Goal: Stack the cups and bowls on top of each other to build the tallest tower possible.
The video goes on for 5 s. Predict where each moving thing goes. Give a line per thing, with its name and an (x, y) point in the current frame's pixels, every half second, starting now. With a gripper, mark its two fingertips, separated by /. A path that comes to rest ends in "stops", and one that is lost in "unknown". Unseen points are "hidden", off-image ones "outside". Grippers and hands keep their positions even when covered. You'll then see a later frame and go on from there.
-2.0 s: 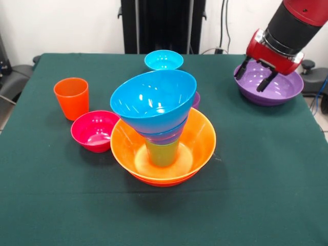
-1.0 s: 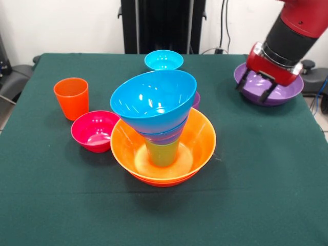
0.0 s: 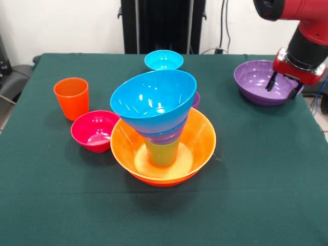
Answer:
wide purple bowl: (269, 83) (263, 85) (260, 89) (264, 93) (263, 93) (263, 93) (262, 93) (258, 91) (250, 91) (242, 89) (244, 70)
gripper: (288, 99)/(273, 93) (298, 97)/(283, 91) (301, 92)/(286, 87) (295, 94)/(280, 88) (286, 101)/(272, 95) (286, 102)/(272, 96) (286, 102)/(272, 96) (280, 103)/(277, 101) (274, 106)/(272, 105) (267, 102)/(266, 101) (274, 78)/(274, 78)

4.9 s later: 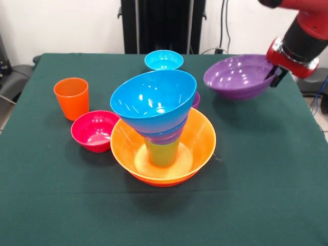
wide purple bowl: (241, 77) (252, 54) (261, 40) (263, 34) (245, 39) (232, 41) (210, 46) (167, 56) (146, 72) (146, 82) (145, 79)
gripper: (269, 87)/(269, 87) (283, 63)/(283, 63) (297, 47)/(297, 47) (299, 43)/(299, 43) (283, 51)/(283, 51) (272, 53)/(272, 53) (252, 59)/(252, 59) (208, 66)/(208, 66) (186, 83)/(186, 83) (187, 95)/(187, 95) (187, 94)/(187, 94)

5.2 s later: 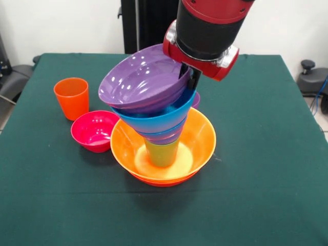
wide purple bowl: (145, 78) (145, 70) (146, 71) (145, 71) (145, 71) (145, 75) (146, 81) (148, 85) (150, 87) stops
gripper: (187, 88)/(187, 88) (187, 79)/(187, 79) (188, 80)/(188, 80) (187, 80)/(187, 80) (186, 80)/(186, 80) (186, 85)/(186, 85) (188, 90)/(188, 90) (190, 93)/(188, 92) (193, 97)/(172, 87) (194, 94)/(172, 84) (196, 93)/(174, 83)

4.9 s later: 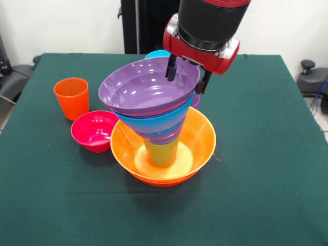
gripper: (195, 93)/(173, 83) (198, 93)/(176, 83) (200, 92)/(178, 82) (201, 90)/(179, 80) (203, 89)/(181, 79) (207, 85)/(184, 75) (211, 81)/(188, 71) (220, 78)/(197, 68) (235, 67)/(211, 57) (236, 39)/(212, 29) (213, 19)/(190, 10)

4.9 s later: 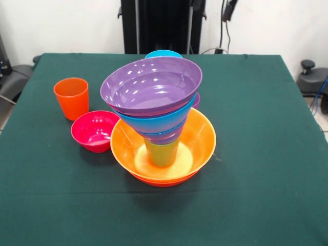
wide purple bowl: (151, 87) (151, 87) (151, 87) (151, 87) (151, 87) (151, 87) (148, 86) (130, 88) (95, 95) (98, 88) (117, 80)
large blue bowl: (153, 102) (153, 102) (153, 102) (153, 102) (153, 102) (153, 102) (152, 101) (137, 102) (107, 106) (108, 101) (123, 95)
small blue bowl: (160, 127) (160, 127) (160, 127) (160, 127) (160, 127) (160, 127) (159, 127) (148, 126) (126, 125) (125, 123) (136, 120)
green cup: (161, 147) (161, 147) (161, 147) (161, 147) (161, 147) (161, 147) (161, 147) (156, 146) (146, 145) (143, 146) (148, 147)
large yellow-orange bowl: (163, 142) (163, 142) (163, 142) (163, 142) (163, 142) (163, 142) (163, 142) (161, 142) (157, 142) (155, 146) (157, 152)
wide red-orange bowl: (163, 155) (163, 155) (163, 155) (163, 155) (163, 155) (163, 155) (163, 155) (162, 155) (160, 154) (158, 158) (158, 164)
gripper: (218, 20)/(195, 11) (168, 27)/(146, 19) (140, 35)/(117, 28) (141, 44)/(118, 37) (131, 55)/(109, 50) (123, 66)/(101, 62) (122, 73)/(101, 70) (114, 77)/(94, 75) (109, 84)/(89, 82) (115, 73)/(93, 71) (162, 64)/(138, 63)

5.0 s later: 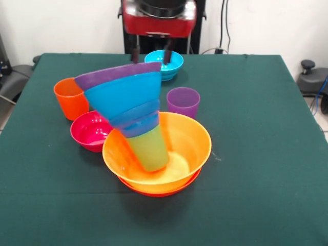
large blue bowl: (125, 95) (131, 94) (128, 96) (124, 98) (128, 98) (132, 95) (131, 96) (127, 99) (130, 96) stops
small blue bowl: (137, 119) (142, 118) (138, 120) (135, 122) (140, 122) (146, 119) (145, 119) (141, 122) (144, 120) stops
green cup: (149, 148) (152, 147) (149, 148) (148, 150) (153, 149) stops
large yellow-orange bowl: (157, 152) (158, 153) (157, 153) (159, 152) (164, 152) stops
wide red-orange bowl: (158, 165) (158, 165) (158, 165) (160, 165) (164, 164) stops
gripper: (162, 64)/(138, 63) (198, 82)/(176, 82) (211, 113)/(191, 114) (196, 137)/(176, 138) (197, 142)/(178, 141) (204, 140)/(185, 138) (206, 138)/(186, 136) (205, 126)/(183, 122) (219, 91)/(195, 87) (223, 52)/(198, 49) (214, 48)/(190, 47)

